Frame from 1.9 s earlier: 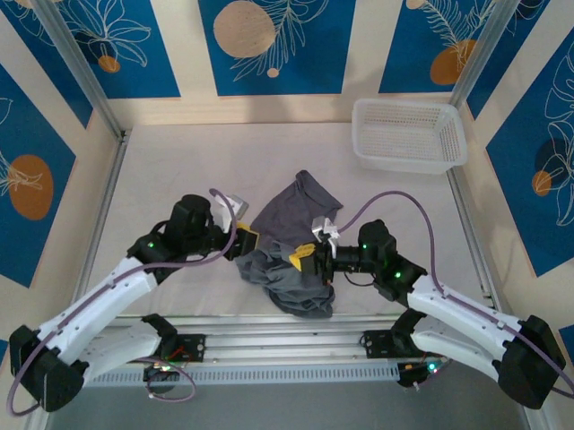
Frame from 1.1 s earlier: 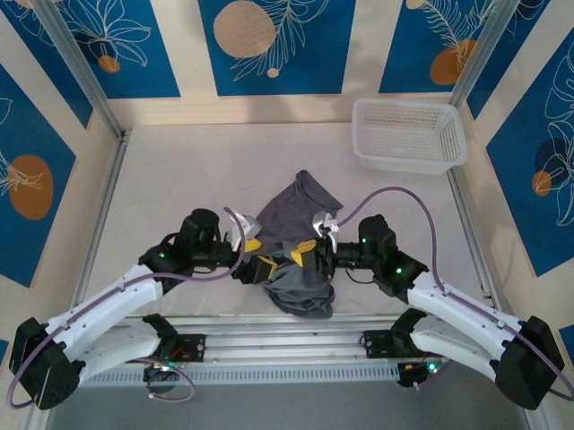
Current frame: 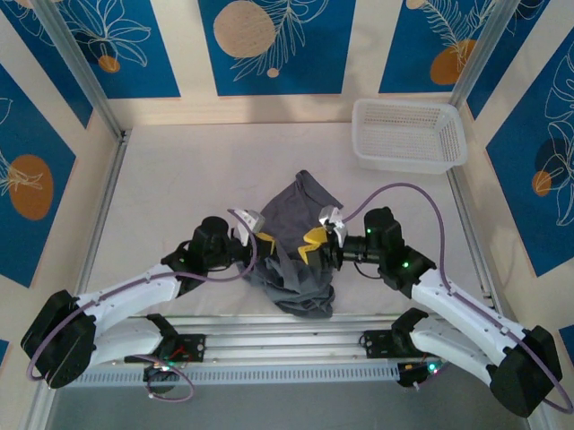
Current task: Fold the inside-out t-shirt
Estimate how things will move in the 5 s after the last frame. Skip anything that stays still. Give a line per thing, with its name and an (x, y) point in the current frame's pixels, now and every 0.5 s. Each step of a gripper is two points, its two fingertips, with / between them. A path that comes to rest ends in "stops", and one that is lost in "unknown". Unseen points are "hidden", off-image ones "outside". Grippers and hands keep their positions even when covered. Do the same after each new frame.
robot's left gripper: (274, 241)/(275, 242) (275, 247)/(277, 249) (278, 251)/(280, 252) (278, 251)/(280, 252) (276, 250)/(280, 253) (256, 240)/(268, 251) (267, 252)/(267, 252) (257, 251)/(258, 251) (255, 242)/(271, 252) (277, 235)/(287, 252) (286, 241)/(286, 241)
robot's right gripper: (299, 250)/(304, 238) (293, 279)/(293, 256) (286, 282)/(282, 261) (284, 273)/(283, 268) (285, 264)/(285, 264) (290, 239)/(290, 238) (290, 240)/(290, 240) (301, 236)/(301, 235) (301, 236)/(301, 236) (295, 236)/(295, 236) (294, 251)/(297, 233)

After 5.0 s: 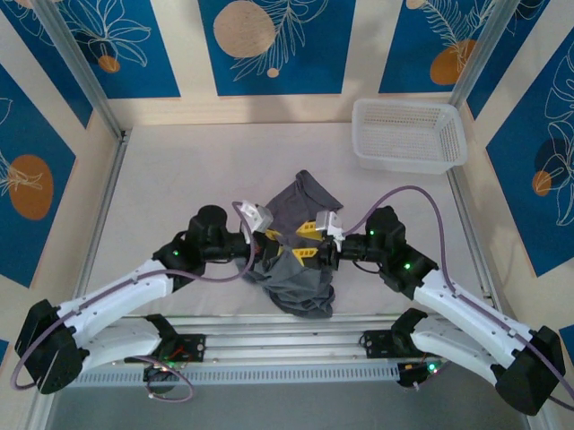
gray t-shirt: (292, 245) (292, 245) (292, 245) (294, 243) (299, 237) (314, 229) (339, 203) (347, 205) (343, 226) (339, 243) (339, 243)
robot's left gripper: (286, 241)/(286, 241) (285, 240)/(285, 241) (285, 241)/(285, 241) (233, 242)/(247, 246) (252, 276)/(260, 275) (263, 290)/(266, 290) (215, 183)/(216, 183) (214, 189)/(214, 189) (240, 196)/(243, 195) (226, 214)/(233, 211) (237, 223)/(244, 219)
robot's right gripper: (294, 250)/(297, 233) (288, 260)/(288, 240) (280, 248)/(280, 241) (314, 198)/(314, 198) (349, 174)/(349, 174) (367, 172)/(367, 172) (436, 128)/(437, 128) (458, 136)/(458, 136) (398, 181)/(398, 181) stops

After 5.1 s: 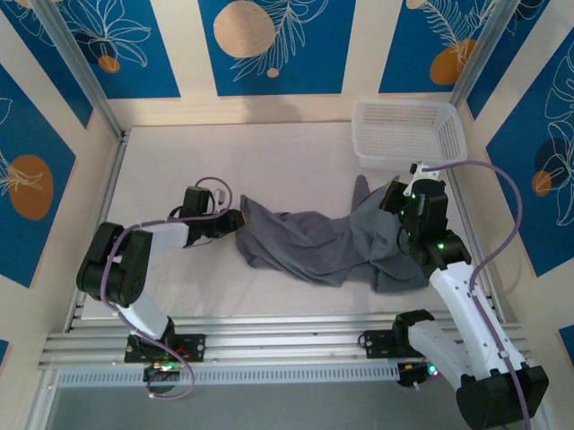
gray t-shirt: (339, 243) (341, 238) (338, 230) (317, 209) (296, 188) (299, 197) (281, 226) (267, 241) (269, 239) (271, 236) (273, 208)
robot's left gripper: (237, 224)/(244, 221) (241, 224)/(243, 223) (227, 142)/(228, 142) (113, 88)/(113, 88) (62, 103)/(62, 102) (101, 92)/(101, 92) (149, 109)/(172, 102) (202, 150)/(206, 149) (209, 198)/(209, 198) (218, 192)/(218, 192) (218, 174)/(218, 174)
robot's right gripper: (396, 182)/(396, 182) (395, 184)/(395, 184) (419, 112)/(419, 112) (538, 41)/(538, 41) outside outside (334, 49)/(356, 46) (344, 120)/(354, 118) (333, 219)/(333, 219) (335, 196)/(335, 196) (318, 155)/(318, 155)

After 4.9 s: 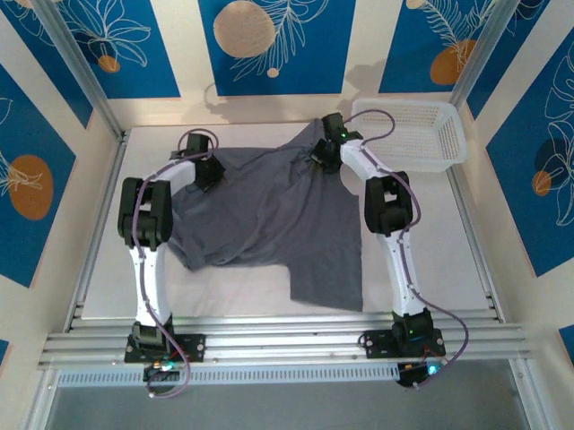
gray t-shirt: (274, 211) (272, 204) (272, 204) (272, 204) (272, 204) (271, 204) (268, 202) (267, 198) (276, 191) (291, 200) (291, 206)
robot's left gripper: (219, 177)/(219, 177) (197, 161)/(204, 156) (183, 230)/(195, 226) (180, 236)/(194, 231) (180, 237)/(194, 233) (181, 243)/(195, 238) (189, 260)/(204, 257) (197, 252)/(207, 250) (183, 222)/(183, 222) (186, 207)/(187, 207) (186, 219)/(195, 214)
robot's right gripper: (319, 161)/(320, 161) (321, 132)/(324, 133) (356, 236)/(374, 244) (352, 296)/(370, 305) (351, 289)/(366, 302) (357, 276)/(357, 276) (349, 245)/(349, 245) (351, 247)/(351, 247) (422, 204)/(423, 205) (421, 210)/(421, 211) (411, 216)/(411, 216)

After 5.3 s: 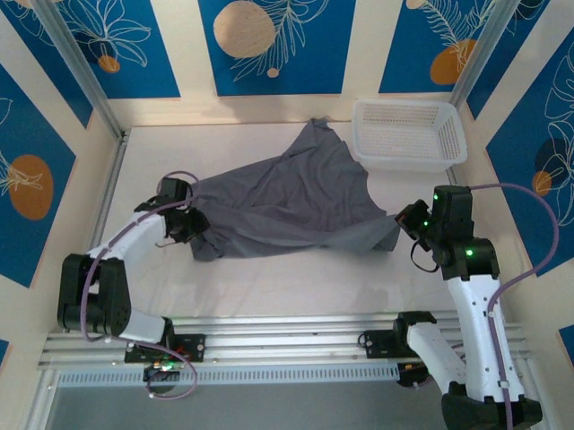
gray t-shirt: (290, 207) (290, 207) (289, 203) (279, 145) (290, 162) (296, 193) (273, 125) (266, 125) (272, 173) (273, 202) (274, 218)
robot's left gripper: (196, 232)/(204, 227) (198, 226)/(205, 218) (202, 223)/(202, 223) (73, 69)/(73, 69) (48, 79)/(49, 79) (103, 66)/(103, 66) (117, 24)/(118, 24) (169, 130)/(169, 130) (182, 205)/(182, 204) (154, 236)/(162, 230) (166, 208)/(177, 201)
robot's right gripper: (405, 213)/(405, 213) (404, 213)/(404, 214) (402, 212)/(402, 213) (545, 40)/(545, 40) outside outside outside (378, 84)/(379, 85) (365, 192)/(365, 192) (397, 233)/(400, 239) (388, 196)/(394, 204)

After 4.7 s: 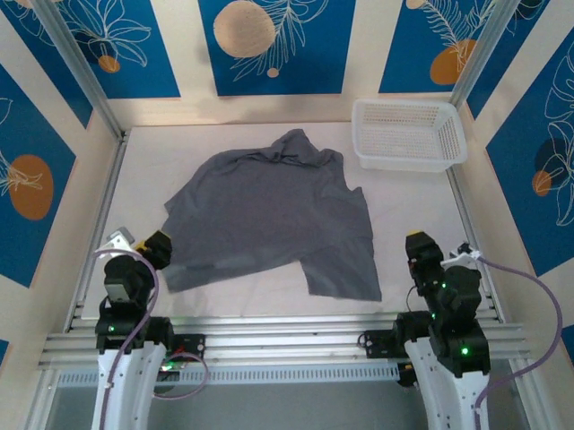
gray t-shirt: (274, 218) (274, 218) (274, 218) (269, 236) (269, 236) (269, 236) (270, 236) (276, 235) stops
robot's left gripper: (146, 241)/(159, 232) (191, 192)/(192, 192) (202, 197)/(202, 197) (206, 199)/(206, 199) (191, 195)/(200, 190) (164, 234)/(183, 222) (159, 264)/(176, 248) (167, 300)/(178, 287) (173, 310)/(178, 302) (172, 299)/(177, 291) (172, 298)/(179, 288)
robot's right gripper: (412, 230)/(414, 240) (349, 206)/(351, 207) (345, 248)/(345, 249) (345, 285)/(346, 285) (374, 269)/(381, 278) (362, 273)/(370, 281) (367, 270)/(368, 270) (379, 246)/(380, 246) stops

